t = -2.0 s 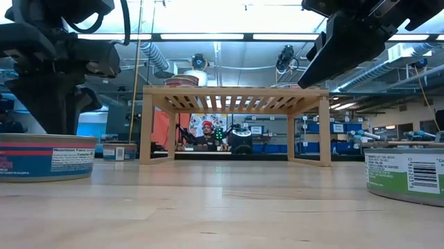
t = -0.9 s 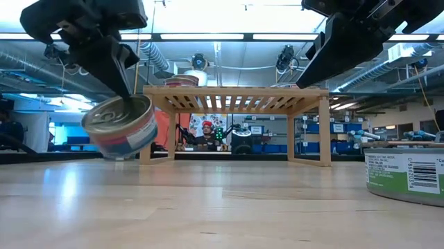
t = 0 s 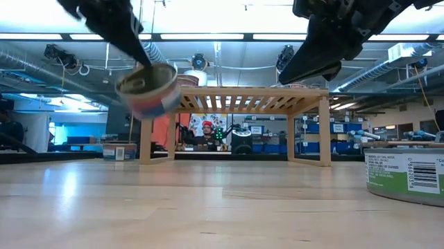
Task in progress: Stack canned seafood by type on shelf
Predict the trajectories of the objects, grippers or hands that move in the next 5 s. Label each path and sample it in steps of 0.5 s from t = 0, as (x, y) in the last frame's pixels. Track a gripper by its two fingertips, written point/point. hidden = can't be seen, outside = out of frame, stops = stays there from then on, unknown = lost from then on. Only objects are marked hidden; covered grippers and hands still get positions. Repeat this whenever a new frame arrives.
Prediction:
blue and red seafood can: (148, 91) (165, 49) (174, 48) (176, 62) (176, 67) stops
robot's left gripper: (151, 64)/(151, 64) (165, 29)/(165, 29) (171, 32)/(171, 32) (178, 52)/(178, 52) (183, 53)/(183, 53) (184, 53)/(186, 52) (184, 36)/(187, 34) (169, 46)/(171, 44) (168, 50)/(170, 47) (156, 51)/(157, 52) (148, 50)/(148, 50)

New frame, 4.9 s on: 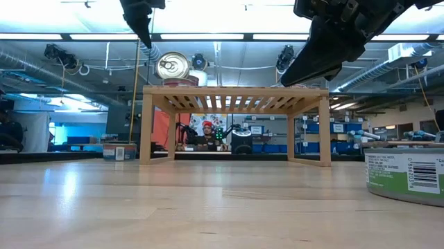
blue and red seafood can: (173, 66) (173, 66) (173, 66) (173, 66) (174, 66) (175, 66) (178, 65) (184, 66) (181, 62) (180, 61) (176, 63)
robot's left gripper: (150, 49)/(150, 49) (145, 51)/(146, 50) (149, 59)/(150, 59) (157, 52)/(156, 51) (163, 56)/(161, 54) (168, 62)/(167, 57) (171, 72)/(171, 68) (169, 71)/(169, 70) (167, 62)/(167, 62) stops

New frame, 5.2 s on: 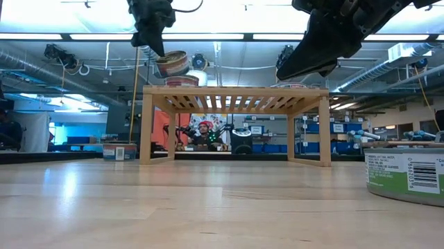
blue and red seafood can: (173, 64) (179, 64) (181, 66) (182, 69) (181, 69) stops
robot's left gripper: (163, 56)/(163, 56) (168, 65)/(168, 65) (166, 66)/(169, 64) (179, 13)/(179, 13) (189, 24)/(189, 24) (190, 69)/(190, 69) (185, 87)/(185, 87) (182, 89)/(182, 89) (196, 67)/(196, 67) (180, 44)/(180, 44) (168, 56)/(168, 56)
robot's right gripper: (280, 76)/(279, 78) (278, 74)/(278, 76) (278, 74)/(278, 77) (278, 77)/(278, 79) (272, 73)/(272, 73) (272, 78)/(272, 78) (272, 77)/(272, 77) (272, 77)/(272, 77) (272, 77)/(272, 77) (272, 71)/(272, 72) (333, 67)/(331, 71)

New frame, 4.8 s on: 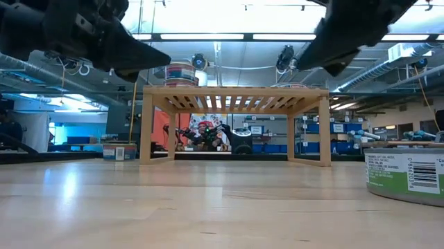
green tuna can: (418, 177) (418, 177) (410, 178) (377, 173) (339, 170) (327, 169) (327, 169) (304, 167) (284, 167) (282, 166) (273, 165)
robot's left gripper: (168, 58)/(168, 58) (169, 52)/(169, 52) (169, 54)/(169, 54) (168, 56)/(167, 56) (166, 61)/(166, 61) (166, 77)/(165, 77) (209, 105)/(209, 105) (245, 155)/(245, 155) (252, 162)/(252, 163) (244, 141)/(245, 141) (240, 159)/(240, 159)
robot's right gripper: (299, 66)/(298, 67) (371, 99)/(365, 105) (387, 158)/(380, 161) (347, 155)/(347, 156) (302, 113)/(302, 113) (322, 102)/(321, 103) (363, 137)/(362, 137) (351, 181)/(351, 181) (322, 179)/(321, 179) (310, 151)/(310, 151) (296, 150)/(296, 150)

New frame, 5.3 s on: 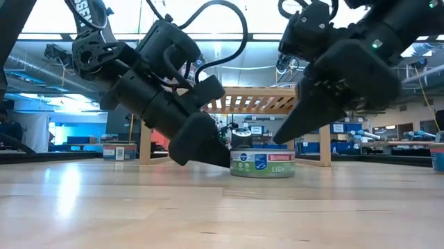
green tuna can: (262, 163) (263, 163) (263, 163) (262, 163) (262, 163) (262, 163) (258, 159) (252, 150) (249, 142) (254, 143) (260, 143)
robot's left gripper: (240, 167)/(240, 167) (238, 168)/(238, 168) (247, 156)/(247, 156) (246, 159)/(246, 159) (244, 161)/(244, 161) (244, 161)/(244, 161) (243, 161)/(243, 161) (243, 163)/(243, 163) (245, 163)/(245, 163) (246, 162)/(246, 162) (237, 153)/(237, 153)
robot's right gripper: (278, 142)/(278, 141) (296, 132)/(296, 132) (284, 148)/(284, 148) (276, 145)/(275, 145) (266, 137)/(266, 136) (286, 150)/(286, 150) (272, 156)/(272, 155) (259, 131)/(258, 131) (247, 116)/(247, 116) (245, 114)/(245, 114) (248, 118)/(248, 118)

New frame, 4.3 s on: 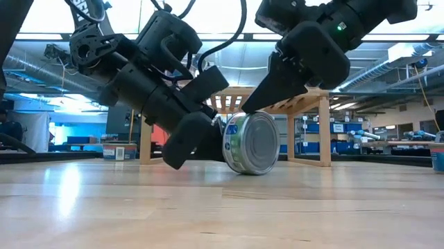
green tuna can: (251, 142) (258, 143) (264, 144) (265, 144) (263, 143) (262, 143) (262, 142) (262, 142) (262, 142) (264, 142) (264, 136)
robot's left gripper: (246, 162)/(247, 162) (238, 166)/(238, 166) (232, 149)/(232, 149) (221, 145)/(221, 145) (219, 146)/(219, 146) (217, 148)/(217, 148) (217, 148)/(217, 148) (217, 149)/(217, 149) (213, 155)/(213, 155) stops
robot's right gripper: (245, 113)/(245, 113) (249, 119)/(249, 119) (247, 118)/(247, 117) (246, 112)/(246, 112) (237, 94)/(237, 96) (234, 67)/(231, 69) (255, 62)/(241, 71) (283, 95)/(250, 88) (287, 122)/(246, 108) (284, 134)/(250, 123) (274, 121)/(254, 115)

